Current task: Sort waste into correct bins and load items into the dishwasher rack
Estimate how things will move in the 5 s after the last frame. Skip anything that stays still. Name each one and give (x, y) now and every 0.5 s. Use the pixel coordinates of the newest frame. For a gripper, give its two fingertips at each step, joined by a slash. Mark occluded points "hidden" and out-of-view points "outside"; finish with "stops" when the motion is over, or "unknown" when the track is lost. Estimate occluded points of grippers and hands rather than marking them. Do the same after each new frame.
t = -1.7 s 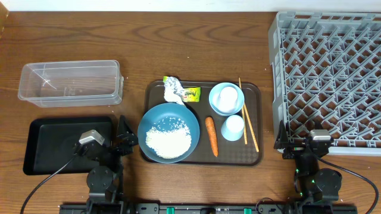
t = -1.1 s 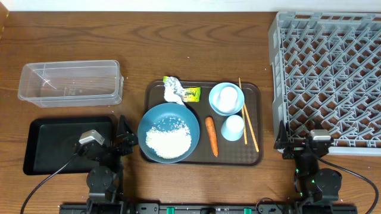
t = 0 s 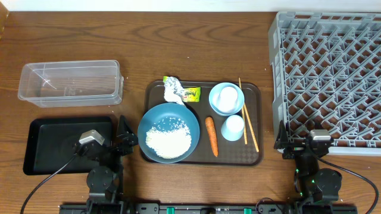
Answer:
robot's left gripper: (97, 127)/(122, 117) (97, 127)/(122, 117) (97, 127)/(122, 117) (97, 127)/(122, 117) (123, 124)/(143, 121) (145, 128)/(160, 130) (135, 139)/(157, 136) (132, 145)/(155, 134) (131, 135)/(154, 123) (130, 145)/(154, 132) (114, 137)/(142, 124)

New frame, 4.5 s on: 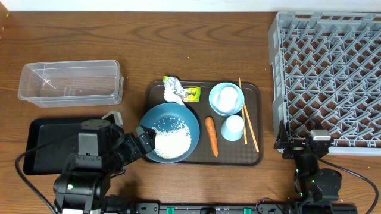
robot's left gripper: (130, 145)/(154, 132) (114, 137)/(142, 124) (118, 137)/(144, 121) (136, 135)/(164, 126) (157, 133)/(185, 131) (173, 138)/(201, 142) (177, 138)/(203, 143) (179, 137)/(205, 145) (178, 134)/(202, 142) (182, 136)/(205, 145) (180, 136)/(201, 144)

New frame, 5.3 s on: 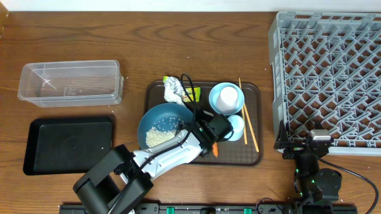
large blue bowl: (168, 133) (168, 133) (168, 133) (167, 131) (165, 129) (161, 130) (151, 131) (137, 131) (123, 132) (110, 136) (92, 142)
white rice: (169, 141) (169, 141) (169, 141) (167, 140) (166, 138) (163, 140) (153, 141) (141, 140) (128, 142) (115, 147) (99, 153)
robot's left gripper: (182, 136)/(201, 143) (183, 136)/(200, 143) (186, 137)/(197, 141) (190, 139)/(194, 140) (192, 135)/(193, 136) (190, 136)/(190, 136) (181, 138)/(182, 138) (169, 134)/(170, 134) (153, 131)/(154, 131) (146, 131)/(147, 131) (127, 130)/(128, 130)

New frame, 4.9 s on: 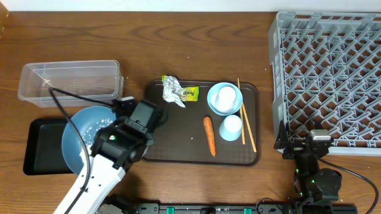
large blue bowl: (94, 141) (83, 144) (83, 137) (73, 131) (69, 129) (67, 130) (66, 133) (64, 134) (63, 134) (66, 135) (62, 138)
white rice: (101, 152) (92, 156) (89, 150) (81, 146) (77, 143) (74, 144) (70, 148) (68, 151) (68, 152) (70, 155) (71, 156)
robot's left gripper: (129, 130)/(130, 130) (118, 130)/(119, 129) (113, 119)/(114, 118) (100, 110)/(101, 109) (88, 103)/(89, 102) (79, 103)/(80, 102) (68, 108)/(69, 108) (65, 107)/(65, 107) (61, 109)/(61, 108) (53, 114)/(53, 113) (47, 123)/(46, 122)

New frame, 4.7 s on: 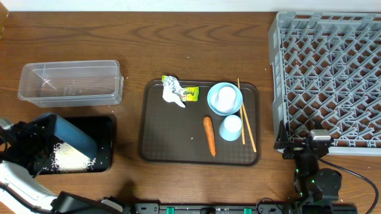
large blue bowl: (67, 136) (58, 139) (64, 140) (70, 141) (76, 142) (88, 143) (101, 144) (115, 145) (131, 145) (143, 135) (156, 128)
robot's left gripper: (54, 117)/(53, 116) (44, 121)/(44, 121) (50, 123)/(49, 123) (56, 127)/(55, 126) (59, 125)/(59, 124) (62, 127)/(62, 127) (94, 126)/(94, 126) (120, 130)/(120, 129) (139, 130)/(140, 130) (162, 123)/(163, 123) (183, 118)/(184, 118)

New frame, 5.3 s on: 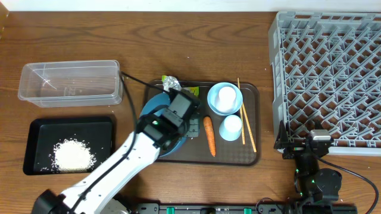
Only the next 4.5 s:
robot's left gripper: (190, 121)/(191, 121) (193, 125)/(194, 125) (192, 127)/(200, 128) (181, 129)/(198, 128) (166, 123)/(191, 120) (162, 116)/(191, 112) (153, 104)/(181, 98) (153, 78)/(181, 76) (156, 85)/(181, 86) (157, 88)/(178, 90)

